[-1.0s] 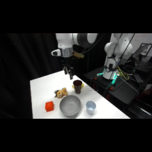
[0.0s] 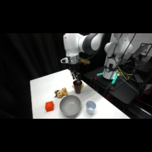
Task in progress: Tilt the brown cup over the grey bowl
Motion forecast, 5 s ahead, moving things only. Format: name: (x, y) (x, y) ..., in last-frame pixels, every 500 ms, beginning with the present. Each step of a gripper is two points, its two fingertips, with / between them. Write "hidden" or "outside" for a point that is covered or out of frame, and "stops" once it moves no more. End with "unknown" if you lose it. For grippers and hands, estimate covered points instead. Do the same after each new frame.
brown cup: (78, 87) (78, 87) (78, 87) (77, 87) (74, 88) (71, 90) (68, 92) (72, 95) (76, 92) (78, 85) (70, 87)
gripper: (74, 79)/(78, 84) (77, 83)/(81, 89) (78, 86)/(81, 91) (79, 88)/(79, 89) (76, 79)/(76, 80) (71, 76)/(71, 76) (69, 88)/(70, 88) (70, 92)/(70, 92) (77, 82)/(77, 81) (76, 75)/(76, 75) (69, 80)/(70, 80)

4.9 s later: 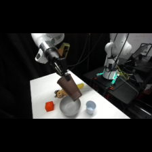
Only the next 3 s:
brown cup: (70, 87) (71, 85) (72, 82) (73, 82) (73, 86) (74, 88) (74, 89)
gripper: (70, 80)/(70, 80) (71, 77)/(71, 77) (72, 77)/(72, 77) (74, 81)/(74, 82) (74, 85)/(74, 85) (74, 86)/(74, 87) (74, 78)/(75, 84)

